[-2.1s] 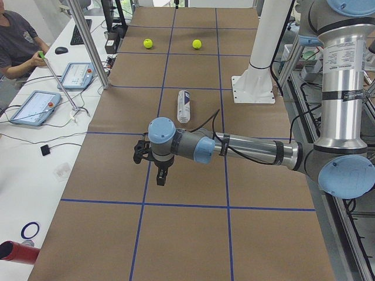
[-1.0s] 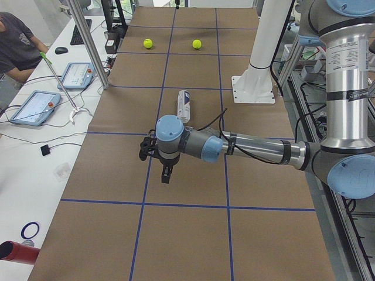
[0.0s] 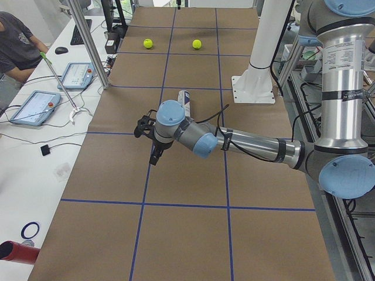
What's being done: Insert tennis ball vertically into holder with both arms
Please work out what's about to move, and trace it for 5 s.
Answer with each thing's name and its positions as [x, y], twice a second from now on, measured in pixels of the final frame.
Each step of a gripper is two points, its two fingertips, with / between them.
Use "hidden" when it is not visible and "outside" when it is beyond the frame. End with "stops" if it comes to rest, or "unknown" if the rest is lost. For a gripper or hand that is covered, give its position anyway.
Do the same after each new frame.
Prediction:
robot's left gripper: [154, 160]/[163, 143] [145, 133]/[155, 118] [146, 105]/[157, 93] [160, 89]/[173, 80] [174, 90]/[187, 87] [173, 88]/[186, 87] [172, 86]/[185, 88] [175, 87]/[188, 89] [177, 89]/[190, 92] stops

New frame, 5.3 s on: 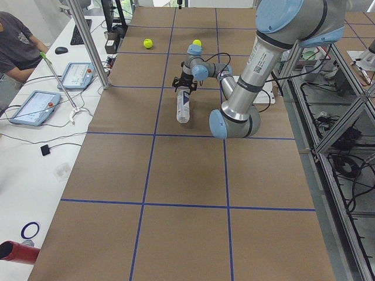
clear tennis ball can: [183, 107] [183, 107] [183, 107] [181, 103] [178, 100] [175, 95] [172, 78] [170, 71] [169, 65] stops
robot's left gripper: [176, 92]/[189, 94] [176, 94]/[189, 97] [176, 96]/[189, 98] [176, 96]/[189, 99] [176, 95]/[187, 97] [169, 81]/[180, 84] [164, 62]/[174, 62] [163, 54]/[172, 51] [160, 51]/[169, 48] [161, 53]/[169, 49] [161, 56]/[169, 52]
robot's right gripper: [181, 9]/[179, 4] [181, 9]/[179, 4] [181, 9]/[179, 4] [181, 9]/[179, 4] [181, 9]/[179, 4] [180, 9]/[179, 5] [180, 10]/[178, 6] [179, 14]/[177, 10] [179, 17]/[178, 14] [180, 19]/[179, 16] [181, 21]/[180, 17]

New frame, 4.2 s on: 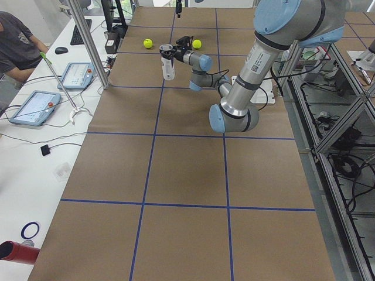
clear tennis ball can: [168, 62] [168, 64] [169, 66] [170, 68] [170, 70] [170, 72] stops
robot's left gripper: [160, 51]/[169, 47] [161, 55]/[169, 50] [162, 57]/[170, 53] [163, 59]/[171, 54] [163, 61]/[172, 56] stops
robot's right gripper: [179, 18]/[178, 14] [180, 20]/[179, 16] [181, 21]/[180, 18] [181, 21]/[180, 18] [181, 22]/[181, 19] [182, 22]/[181, 19] [182, 23]/[181, 20] [183, 26]/[183, 23] [195, 40]/[194, 35] [200, 43]/[198, 37] [198, 47]/[197, 41]

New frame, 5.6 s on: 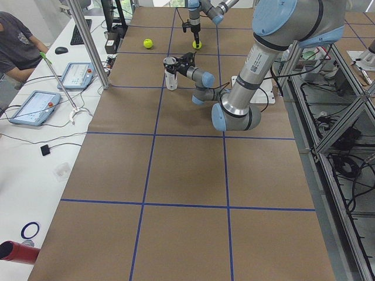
yellow tennis ball: [197, 44] [191, 46] [185, 46] [180, 45] [175, 44] [171, 45] [169, 49] [168, 53] [168, 54] [169, 55] [169, 57]
robot's right gripper: [198, 48]/[197, 43] [196, 47]/[195, 43] [184, 48]/[185, 44] [179, 45]/[180, 41] [174, 45]/[177, 42] [167, 49]/[171, 46] [164, 55]/[168, 52] [166, 56]/[169, 53] stops

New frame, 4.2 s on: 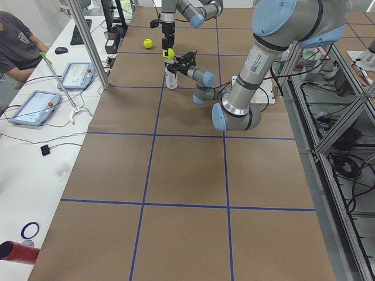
yellow tennis ball: [169, 54] [169, 56] [170, 58] [170, 64] [171, 81] stops
robot's right gripper: [167, 57]/[171, 54] [167, 57]/[171, 54] [167, 57]/[171, 53] [167, 56]/[172, 52] [168, 55]/[172, 52] [168, 52]/[172, 48] [163, 45]/[168, 42] [160, 41]/[163, 37] [151, 40]/[155, 34] [146, 41]/[150, 34] [146, 43]/[150, 36]

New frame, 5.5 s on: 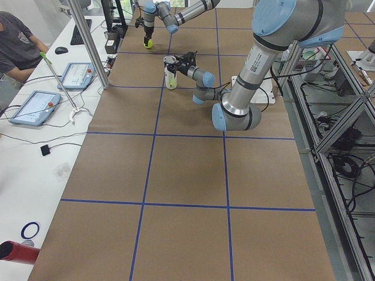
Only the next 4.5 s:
yellow tennis ball: [148, 43] [148, 43] [152, 41] [156, 39] [162, 46] [168, 52] [169, 54] [170, 55] [171, 62] [171, 72]
robot's right gripper: [147, 46]/[151, 39] [148, 46]/[151, 41] [148, 42]/[151, 37] [155, 41]/[160, 37] [165, 49]/[170, 46] [166, 54]/[172, 51] [168, 56]/[173, 54] stops

